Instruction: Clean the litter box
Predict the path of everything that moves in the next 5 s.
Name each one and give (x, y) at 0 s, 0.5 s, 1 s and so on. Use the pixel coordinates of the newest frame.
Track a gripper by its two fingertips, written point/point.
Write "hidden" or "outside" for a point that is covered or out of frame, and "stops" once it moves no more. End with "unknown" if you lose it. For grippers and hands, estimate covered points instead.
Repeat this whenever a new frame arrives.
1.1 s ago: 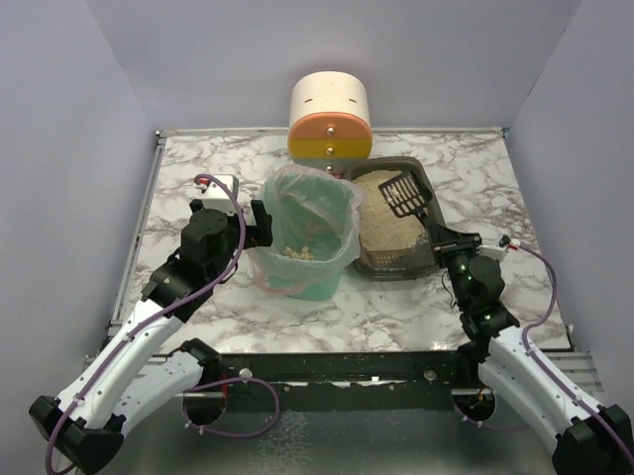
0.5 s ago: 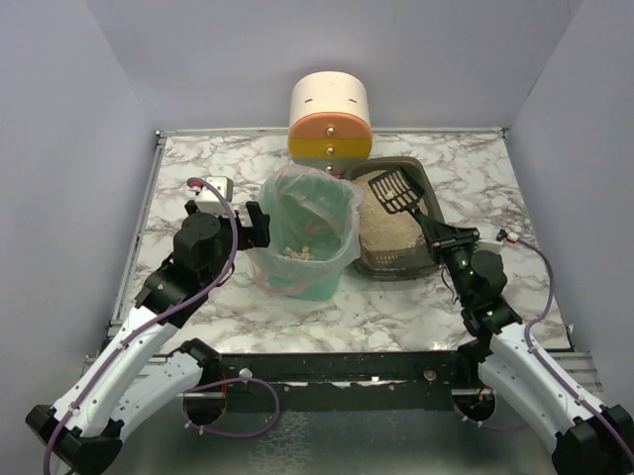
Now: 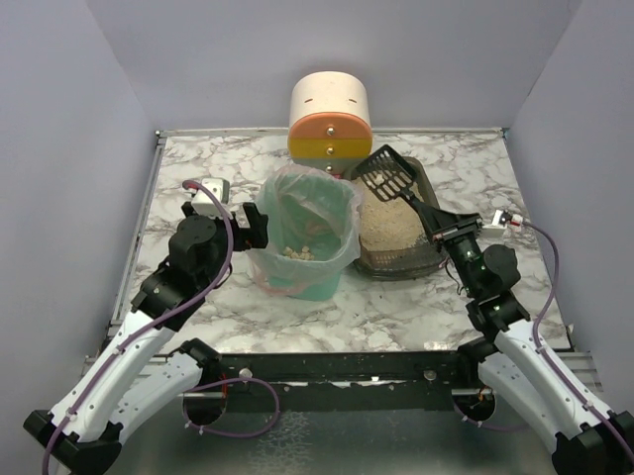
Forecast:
black slotted litter scoop: (393, 184) (370, 176) (351, 177) (325, 195) (312, 198) (332, 184) (383, 160) (422, 157) (412, 179) (400, 208) (393, 220)
small beige litter clumps: (379, 180) (350, 179) (326, 186) (315, 218) (308, 242) (305, 252) stops
robot's right gripper: (419, 204)/(419, 206) (394, 191)/(395, 192) (387, 185)/(389, 185) (351, 197)/(355, 194) (326, 220)/(331, 215) (334, 208)/(339, 203) (399, 188)/(406, 186) (423, 176)/(429, 176) (423, 187)/(428, 190) (413, 216)/(415, 220) (409, 227)/(410, 231)

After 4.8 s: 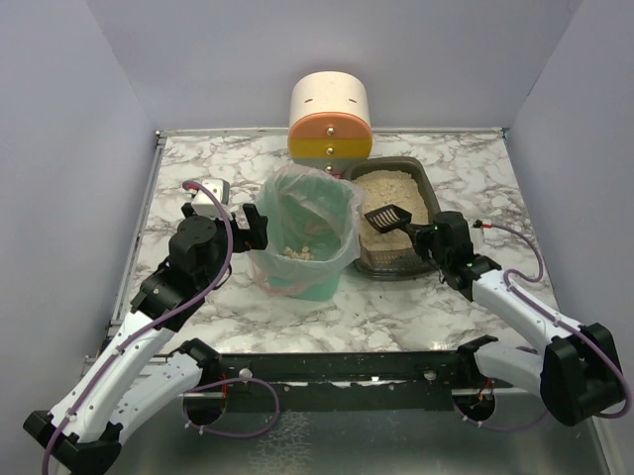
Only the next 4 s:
robot's left gripper: (226, 215)/(265, 216) (226, 215)/(265, 216) (226, 215)/(265, 216) (226, 215)/(265, 216) (226, 215)/(265, 216) (226, 215)/(265, 216) (226, 215)/(265, 216) (225, 198)/(265, 200) (237, 198)/(277, 202)
robot's right gripper: (411, 227)/(411, 232) (407, 226)/(407, 230) (402, 219)/(403, 228) (407, 222)/(410, 238) (415, 224)/(418, 242) (428, 231)/(432, 249) (438, 233)/(449, 250) (422, 197)/(455, 207) (399, 199)/(441, 196)

